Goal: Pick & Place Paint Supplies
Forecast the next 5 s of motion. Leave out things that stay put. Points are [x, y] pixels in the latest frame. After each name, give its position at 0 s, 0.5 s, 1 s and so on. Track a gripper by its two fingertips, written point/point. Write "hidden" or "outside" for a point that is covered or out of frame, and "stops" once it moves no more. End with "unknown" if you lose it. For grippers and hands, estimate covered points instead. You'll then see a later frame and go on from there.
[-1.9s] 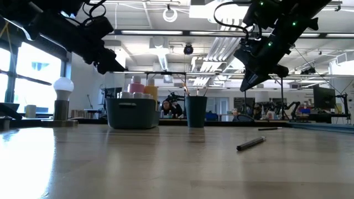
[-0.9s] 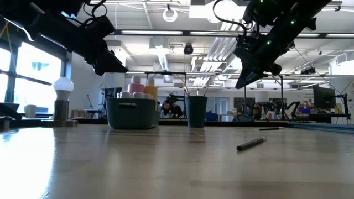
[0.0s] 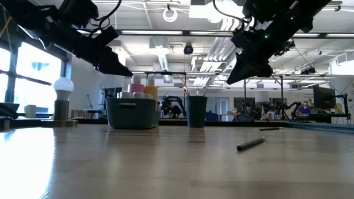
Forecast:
robot's left gripper: [132, 73]/[133, 74] [132, 74]/[133, 75] [131, 74]/[132, 76] [129, 79]/[130, 80] [127, 82]/[128, 83] [126, 83]/[127, 84] [125, 85]/[126, 86] stops
robot's right gripper: [228, 83]/[228, 83] [216, 68]/[216, 68] [233, 50]/[233, 50] [256, 66]/[256, 66] [270, 87]/[270, 87] [271, 102]/[271, 102] [279, 100]/[279, 100] [279, 101]/[279, 101] [290, 124]/[290, 124] [283, 125]/[283, 125] [287, 129]/[287, 129]

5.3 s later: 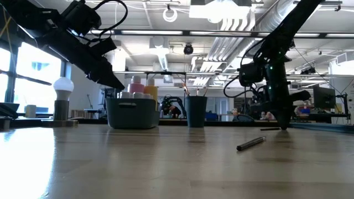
thin black paintbrush: [272, 129] [266, 129] [260, 129] [260, 129] [260, 128] [259, 128] [259, 129] [261, 129] [268, 129] [280, 129] [289, 129]
robot's right gripper: [283, 130]/[283, 130] [272, 129]/[272, 129] [261, 114]/[261, 114] [250, 121]/[250, 121] [258, 124]/[258, 124] [249, 122]/[249, 122] [251, 129]/[251, 129] [257, 131]/[257, 131] [274, 130]/[274, 130] [281, 117]/[281, 117] [278, 115]/[280, 115]

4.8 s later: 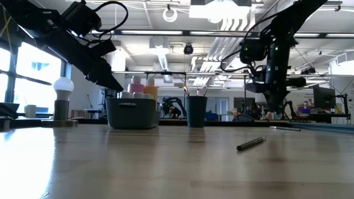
thin black paintbrush: [285, 129] [293, 129] [300, 129] stops
robot's left gripper: [122, 89]/[123, 90] [122, 89]/[123, 90] [122, 89]/[123, 90] [122, 88]/[124, 89] [126, 83]/[128, 84] [127, 81]/[129, 82] [127, 81]/[129, 82] [127, 81]/[129, 82] [127, 82]/[128, 82] [127, 81]/[129, 82] [125, 85]/[126, 86]
robot's right gripper: [274, 112]/[274, 112] [269, 114]/[277, 113] [272, 115]/[278, 114] [276, 115]/[276, 115] [293, 116]/[293, 116] [277, 114]/[277, 114] [276, 109]/[276, 109] [293, 115]/[293, 115] [293, 116]/[293, 116] [281, 112]/[281, 112] [296, 106]/[296, 106]

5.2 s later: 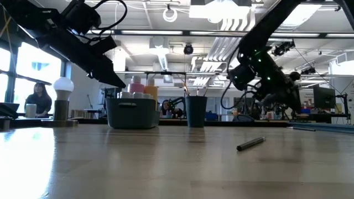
thin black paintbrush: [301, 129] [301, 129] [301, 129] [300, 129] [294, 129] [288, 128] [285, 128] [284, 128] [246, 129] [237, 129] [234, 129]
robot's right gripper: [304, 110]/[304, 110] [312, 121]/[312, 121] [307, 121]/[307, 121] [308, 128]/[308, 128] [286, 130]/[286, 130] [283, 109]/[283, 109] [294, 123]/[294, 123] [294, 131]/[294, 131] [268, 117]/[268, 117] [252, 110]/[252, 110] [246, 107]/[246, 107]

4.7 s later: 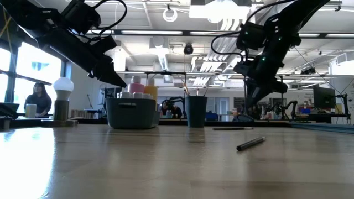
robot's left gripper: [125, 85]/[127, 86] [125, 85]/[127, 86] [124, 87]/[126, 87] [124, 87]/[126, 87] [130, 75]/[132, 75] [130, 77]/[132, 77] [129, 78]/[131, 78] stops
robot's right gripper: [247, 107]/[247, 107] [246, 107]/[246, 107] [247, 108]/[247, 108] [248, 108]/[248, 108] [246, 92]/[246, 92] [253, 109]/[253, 109] [254, 120]/[254, 120] [254, 120]/[253, 120] [254, 120]/[252, 120] [254, 125]/[252, 124] [257, 134]/[256, 133]

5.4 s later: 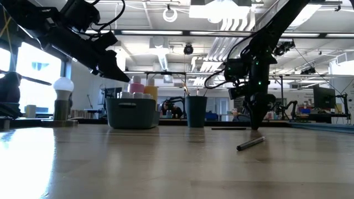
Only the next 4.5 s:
thin black paintbrush: [235, 129] [232, 128] [234, 116] [228, 94] [216, 76] [203, 58] [189, 64] [179, 60] [176, 59] [176, 59]
robot's left gripper: [128, 80]/[130, 80] [127, 81]/[129, 82] [126, 83]/[128, 83] [127, 82]/[129, 82] [140, 65]/[141, 62] [140, 56]/[142, 51] [143, 45]/[145, 32] [150, 58]/[150, 38] [154, 66]/[157, 48] [166, 67]/[168, 48]
robot's right gripper: [257, 134]/[256, 134] [257, 134]/[257, 134] [259, 116]/[259, 116] [251, 96]/[251, 96] [237, 80]/[237, 80] [224, 61]/[224, 60] [212, 69]/[212, 69] [202, 61]/[202, 60] [200, 62]/[200, 62] [200, 62]/[200, 62]

